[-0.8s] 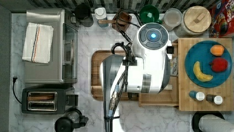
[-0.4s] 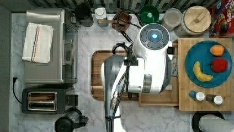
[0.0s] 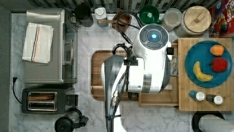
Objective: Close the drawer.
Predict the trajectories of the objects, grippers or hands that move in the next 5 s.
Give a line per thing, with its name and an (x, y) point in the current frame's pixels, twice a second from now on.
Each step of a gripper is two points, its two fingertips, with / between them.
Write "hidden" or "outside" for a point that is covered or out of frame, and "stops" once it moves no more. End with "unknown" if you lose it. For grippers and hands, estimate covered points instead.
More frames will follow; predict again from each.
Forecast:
wooden drawer with black handle: (159, 74) (159, 74) (159, 74) (159, 74) (159, 74) (159, 74) (160, 74) (168, 74) (181, 74) (194, 74) (197, 74)
gripper: (142, 64)/(137, 60) (141, 69)/(126, 63) (131, 65)/(117, 62) (118, 63)/(115, 63) (119, 71)/(116, 71) (122, 79)/(119, 79) (129, 75)/(126, 76) (136, 75)/(134, 76) (151, 75)/(148, 76) (167, 75)/(164, 76) (167, 75)/(164, 76)

